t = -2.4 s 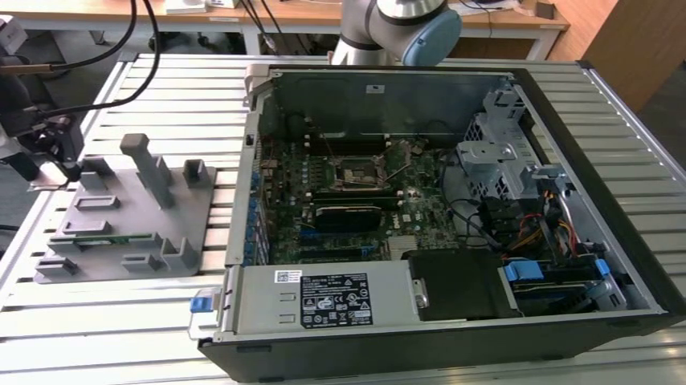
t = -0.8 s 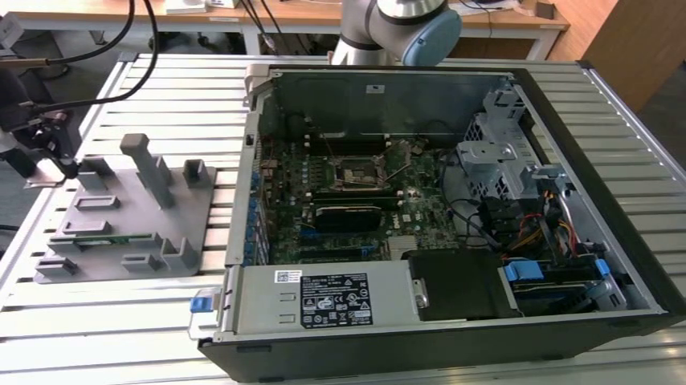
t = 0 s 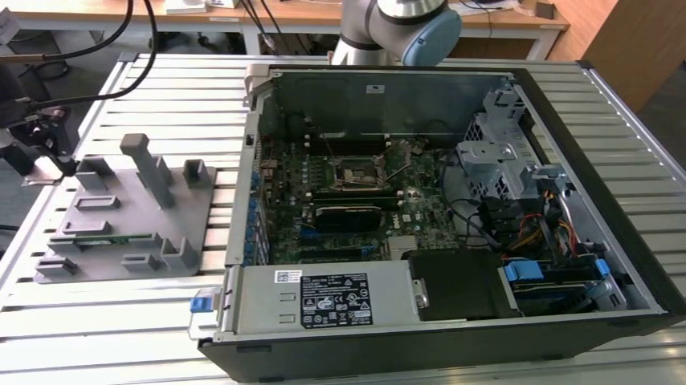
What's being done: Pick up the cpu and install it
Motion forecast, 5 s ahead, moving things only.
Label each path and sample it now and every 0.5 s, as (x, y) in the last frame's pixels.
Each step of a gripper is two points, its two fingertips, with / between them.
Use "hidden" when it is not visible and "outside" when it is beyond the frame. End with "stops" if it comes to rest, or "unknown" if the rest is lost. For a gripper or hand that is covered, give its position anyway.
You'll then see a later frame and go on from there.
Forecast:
silver square CPU: (45, 171) (44, 170) (42, 168) (41, 167) (39, 166) (38, 165) (36, 164) (35, 162) (34, 161) stops
gripper: (70, 180)/(34, 180) (69, 179)/(33, 179) (68, 177)/(32, 177) (67, 176)/(30, 176) (66, 175)/(29, 175) (65, 174)/(28, 174) (64, 173)/(27, 173) (63, 171)/(26, 171) stops

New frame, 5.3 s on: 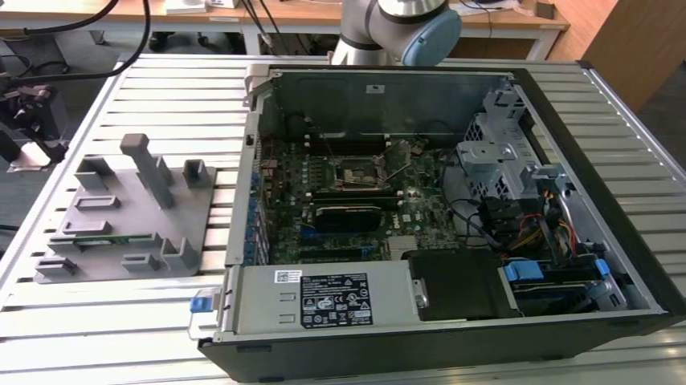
silver square CPU: (30, 157) (29, 156) (28, 154) (27, 153) (25, 152) (23, 150) (21, 148) (18, 145) (16, 142) stops
gripper: (60, 167)/(21, 167) (58, 165)/(20, 165) (57, 164)/(19, 164) (56, 163)/(18, 163) (55, 162)/(17, 162) (54, 160)/(15, 160) (52, 157)/(12, 157) (49, 153)/(9, 153) (47, 151)/(6, 151) stops

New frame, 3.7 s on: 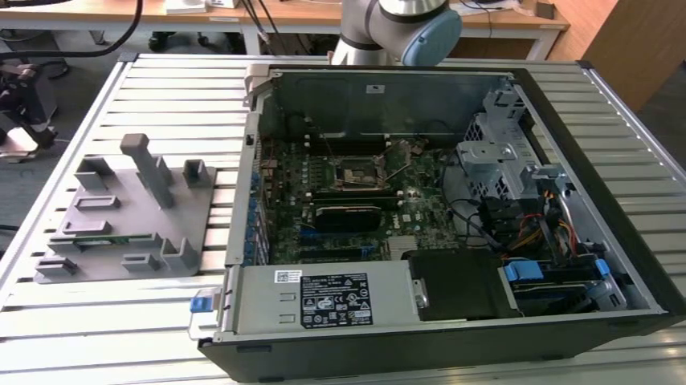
silver square CPU: (17, 143) (16, 141) (14, 139) (13, 137) (12, 136) (11, 134) (10, 133) (8, 131) (7, 129) stops
gripper: (48, 152)/(8, 152) (46, 150)/(6, 150) (45, 149)/(5, 148) (44, 147)/(3, 147) (43, 146)/(2, 145) (42, 145)/(1, 144) (41, 143)/(0, 143) (40, 142)/outside (39, 140)/outside stops

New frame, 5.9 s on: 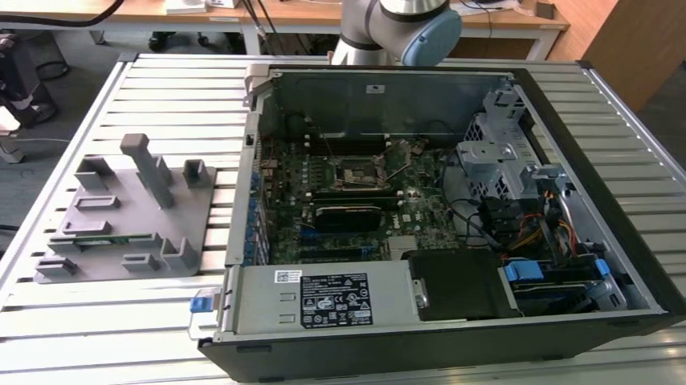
silver square CPU: (1, 120) (1, 117) (0, 115) (0, 112) hidden hidden hidden hidden hidden (0, 92) (2, 90)
gripper: (32, 133)/outside (30, 130)/outside (27, 126)/outside (22, 120)/outside (17, 114)/outside (12, 109)/outside (7, 102)/outside (3, 97)/outside (7, 97)/outside (15, 97)/outside (23, 97)/outside

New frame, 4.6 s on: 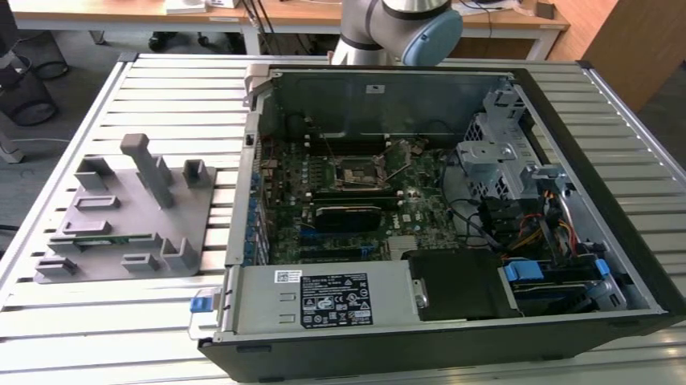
silver square CPU: (0, 92) (2, 89) (5, 87) (7, 84) (12, 84) (17, 84) (22, 84) (28, 84) (34, 85) (40, 86) (46, 86)
gripper: (16, 97)/outside (25, 97)/outside (32, 97)/outside (40, 97)/outside (46, 97)/outside (51, 97)/(5, 96) (57, 97)/(12, 96) (63, 97)/(18, 97) (70, 98)/(24, 97) (76, 98)/(30, 97) (81, 98)/(36, 97)

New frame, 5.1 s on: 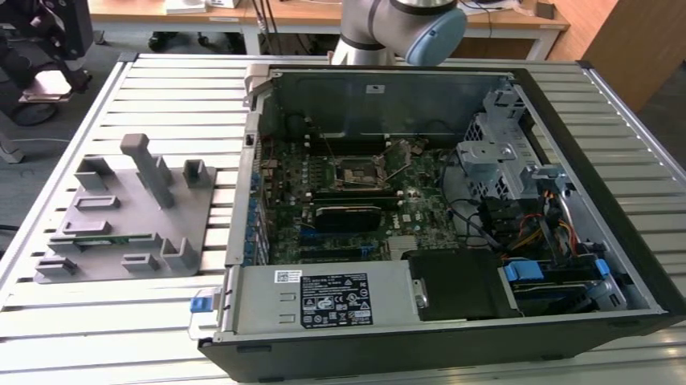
silver square CPU: (47, 86) (53, 86) (59, 86) (63, 86) (68, 86) (73, 87) (78, 87) (83, 87) (88, 87) (93, 87) (97, 87)
gripper: (82, 98)/(37, 97) (88, 98)/(43, 97) (92, 98)/(47, 97) (97, 98)/(52, 97) (101, 98)/(56, 97) (106, 98)/(61, 97) (111, 98)/(66, 98) (115, 98)/(70, 98) (119, 99)/(74, 98) (123, 99)/(79, 98) (127, 99)/(83, 98)

